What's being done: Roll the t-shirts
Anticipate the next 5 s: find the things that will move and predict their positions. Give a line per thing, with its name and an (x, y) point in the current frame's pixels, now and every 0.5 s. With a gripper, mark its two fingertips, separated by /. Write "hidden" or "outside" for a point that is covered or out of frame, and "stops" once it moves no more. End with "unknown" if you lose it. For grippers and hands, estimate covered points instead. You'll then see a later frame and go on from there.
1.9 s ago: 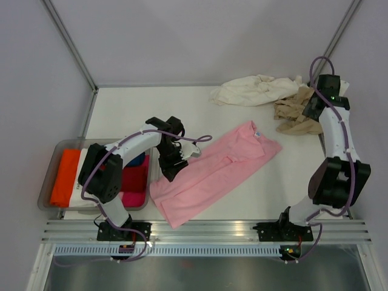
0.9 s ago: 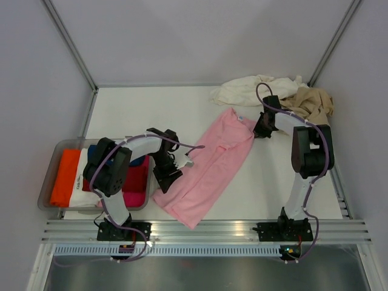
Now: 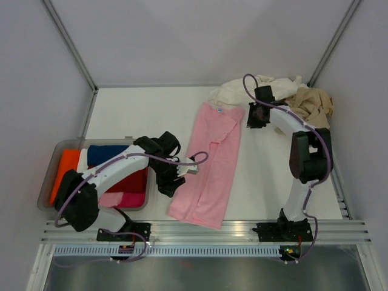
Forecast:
pink t-shirt: (209, 165) (209, 165) (209, 165) (220, 165) (221, 165) (221, 165) (221, 165) (221, 165) (222, 164) (222, 159) (222, 155)
robot's left gripper: (172, 187)/(172, 196) (167, 188)/(168, 198) (166, 190)/(167, 200) (179, 193)/(176, 205) (195, 208)/(187, 219) (198, 210)/(190, 219) (198, 212)/(191, 219) (197, 214)/(192, 219) (197, 214)/(197, 214) (200, 198)/(200, 198) (197, 194)/(197, 194)
robot's right gripper: (248, 126)/(251, 126) (234, 170)/(243, 173) (232, 171)/(232, 171) (242, 166)/(247, 169) (247, 142)/(256, 137) (245, 203)/(241, 194) (245, 229)/(238, 224) (241, 224)/(235, 218) (237, 219)/(237, 219) (238, 211)/(238, 211) (240, 202)/(240, 202)

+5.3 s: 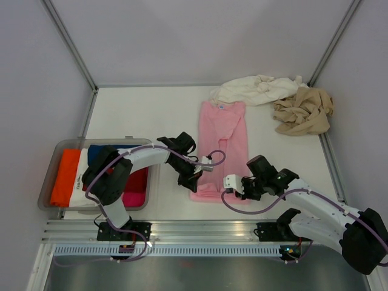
robot's left gripper: (197, 191)/(197, 191) (197, 187)/(197, 187) (195, 184)/(195, 187) (193, 176)/(193, 179) (196, 178)/(196, 181) (200, 188)/(200, 191) (198, 184)/(198, 189) (197, 192)/(194, 204) (198, 190)/(197, 197) (197, 192)/(197, 192) (192, 198)/(192, 198)
robot's right gripper: (241, 197)/(240, 195) (240, 174)/(242, 170) (234, 172)/(234, 172) (226, 185)/(226, 185) (227, 192)/(227, 192) (230, 191)/(230, 191) (232, 189)/(232, 189) (233, 166)/(237, 161) (240, 198)/(240, 188) (240, 209)/(238, 199) (235, 201)/(235, 201)

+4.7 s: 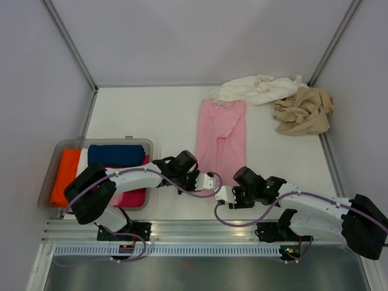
pink t-shirt: (221, 150) (214, 154) (210, 155) (210, 154) (210, 152) (210, 151) (210, 151) stops
robot's left gripper: (195, 191)/(195, 191) (186, 199)/(186, 199) (184, 194)/(184, 194) (187, 186)/(187, 186) (185, 180)/(185, 180) (186, 180)/(186, 180) (185, 179)/(186, 182) (177, 161)/(178, 165) (179, 181)/(181, 184) (184, 179)/(187, 182) (188, 179)/(188, 179)
robot's right gripper: (238, 204)/(237, 197) (229, 201)/(229, 201) (231, 194)/(231, 194) (230, 181)/(233, 175) (226, 166)/(232, 163) (225, 180)/(234, 177) (229, 186)/(229, 186) (231, 179)/(231, 179) stops

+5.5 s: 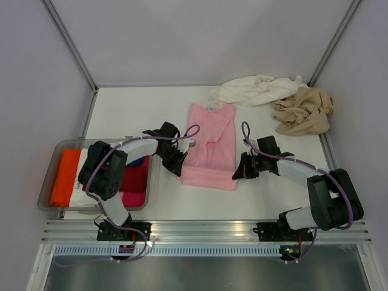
pink t-shirt: (210, 148) (210, 148) (210, 148) (210, 148) (210, 148) (210, 147) (209, 147) (208, 150) (207, 157) (207, 159) (208, 155)
robot's left gripper: (180, 175)/(180, 175) (181, 177)/(181, 177) (177, 171)/(179, 175) (185, 174)/(185, 188) (188, 172)/(187, 186) (188, 179)/(188, 179) (188, 179)/(188, 179) (185, 181)/(185, 181) (174, 187)/(174, 187) (173, 162)/(174, 168) (180, 173)/(182, 176)
robot's right gripper: (233, 178)/(233, 178) (233, 169)/(238, 169) (224, 172)/(224, 172) (225, 178)/(225, 178) (226, 176)/(227, 176) (227, 179)/(232, 167) (229, 197)/(229, 182) (227, 184)/(227, 184) (215, 197)/(215, 197) (221, 184)/(221, 184) (223, 177)/(223, 177)

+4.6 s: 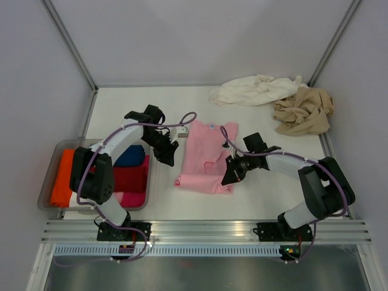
robot's left gripper: (173, 162)/(174, 165) (181, 171)/(183, 174) (185, 173)/(188, 177) (191, 173)/(191, 174) (186, 172)/(186, 172) (188, 174)/(188, 174) (187, 175)/(187, 175) (181, 178)/(181, 178) (182, 171)/(182, 171) (182, 170)/(182, 170) (175, 164)/(181, 167)
robot's right gripper: (222, 183)/(222, 183) (223, 175)/(223, 175) (224, 175)/(224, 175) (224, 174)/(224, 174) (226, 181)/(231, 181) (226, 181)/(233, 177) (223, 185)/(228, 183) (224, 189)/(224, 189) (226, 178)/(230, 178) (213, 170)/(214, 170) (211, 173)/(212, 172)

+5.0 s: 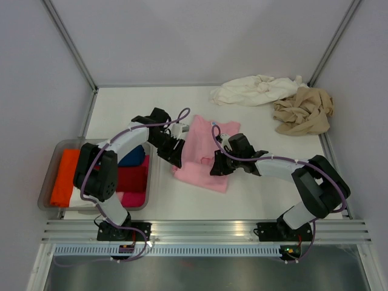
robot's left gripper: (175, 164)/(181, 167) (174, 170)/(181, 173) (184, 174)/(185, 174) (187, 174)/(187, 174) (181, 177)/(183, 178) (173, 156)/(180, 159) (183, 170)/(182, 188) (185, 170)/(183, 187) (178, 153)/(185, 165) (183, 168)/(186, 172) (181, 173)/(181, 173)
robot's right gripper: (211, 173)/(212, 172) (210, 171)/(212, 171) (211, 171)/(213, 170) (212, 172)/(213, 171) (209, 178)/(211, 177) (209, 176)/(210, 176) (208, 175)/(209, 174) (211, 172)/(215, 169) (219, 174)/(226, 172) (222, 179)/(222, 179) (220, 183)/(220, 183)

